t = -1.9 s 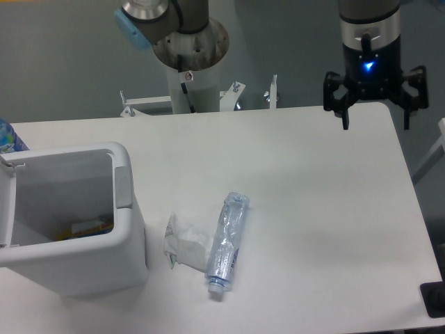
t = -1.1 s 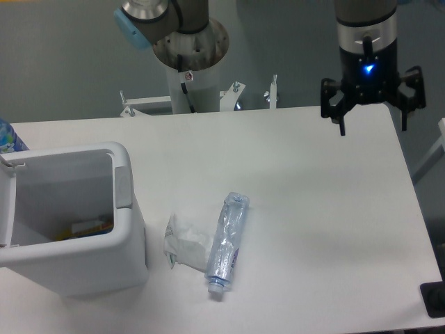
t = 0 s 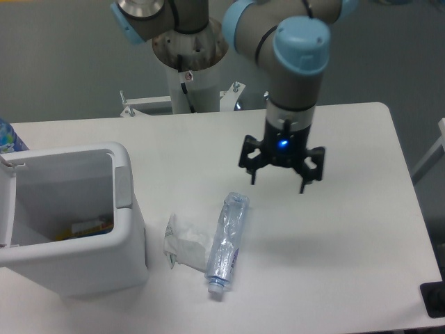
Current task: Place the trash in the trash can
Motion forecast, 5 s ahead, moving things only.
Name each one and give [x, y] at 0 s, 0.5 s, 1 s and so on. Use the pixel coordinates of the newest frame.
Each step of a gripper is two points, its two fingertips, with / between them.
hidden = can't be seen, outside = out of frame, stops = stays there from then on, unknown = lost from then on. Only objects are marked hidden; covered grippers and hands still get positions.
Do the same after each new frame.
crumpled white wrapper: [188, 244] [188, 244] [188, 244] [188, 244] [188, 244] [190, 245] [194, 250] [198, 250] [209, 250] [240, 258] [252, 253]
clear plastic bottle: [227, 242] [227, 242] [227, 242] [227, 242] [227, 242] [229, 243] [235, 245] [245, 247] stops
gripper: [297, 191]/[253, 184] [245, 206]/[211, 185] [201, 219]/[170, 199] [190, 224]/[159, 204] [190, 224]/[160, 205] [191, 226]/[166, 213] [185, 224]/[176, 221] [182, 223]/[178, 222] [187, 227]/[183, 226] [214, 234]/[210, 233] [222, 237]/[217, 236]

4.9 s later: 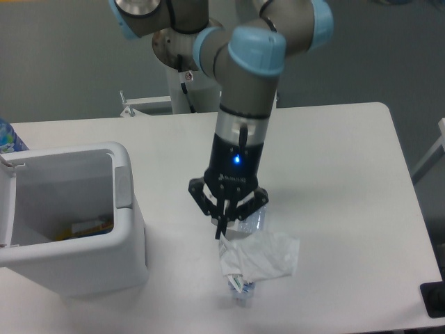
crumpled white wrapper: [258, 258] [200, 212] [104, 200] [83, 202] [79, 212] [90, 228] stops
gripper: [225, 241]/[220, 241] [160, 196]/[154, 196] [63, 182]/[55, 181] [38, 174]/[30, 173] [44, 179]/[32, 177] [61, 180]/[28, 174] [159, 183]/[99, 179] [254, 197]/[202, 204] [308, 255]/[259, 269] [298, 284]/[253, 288] [294, 294]/[251, 296]

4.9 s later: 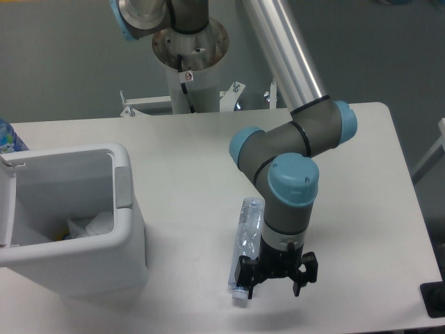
clear plastic bottle: [247, 247] [247, 247] [247, 247] [247, 247] [246, 247] [245, 247] [247, 247] [254, 247] [263, 250] [270, 260] [259, 249]
gripper: [295, 294]/[252, 296] [273, 300]/[232, 301] [262, 302]/[222, 302] [255, 303]/[226, 303] [251, 300]/[227, 299] [247, 300]/[232, 299] [249, 301]/[235, 301] [262, 300]/[247, 300] [274, 299]/[257, 299] [294, 317]/[275, 319] [303, 309]/[281, 313]

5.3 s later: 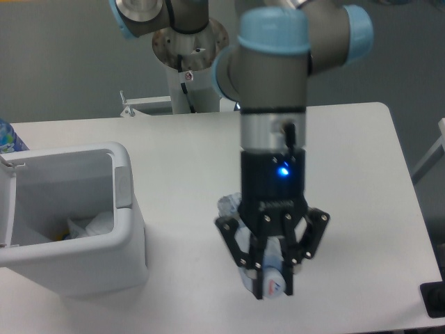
clear plastic bottle: [253, 243] [194, 208] [82, 197] [50, 204] [46, 205] [55, 205] [77, 218] [83, 229] [87, 233] stops
gripper: [286, 292]/[262, 295] [210, 249]/[181, 249] [66, 241]/[36, 237] [16, 244]/outside [16, 253]/outside [32, 256]/[2, 249] [44, 256]/[8, 248] [73, 253]/[7, 239] [201, 249]/[137, 255] [285, 232]/[226, 243] [335, 215]/[277, 222]

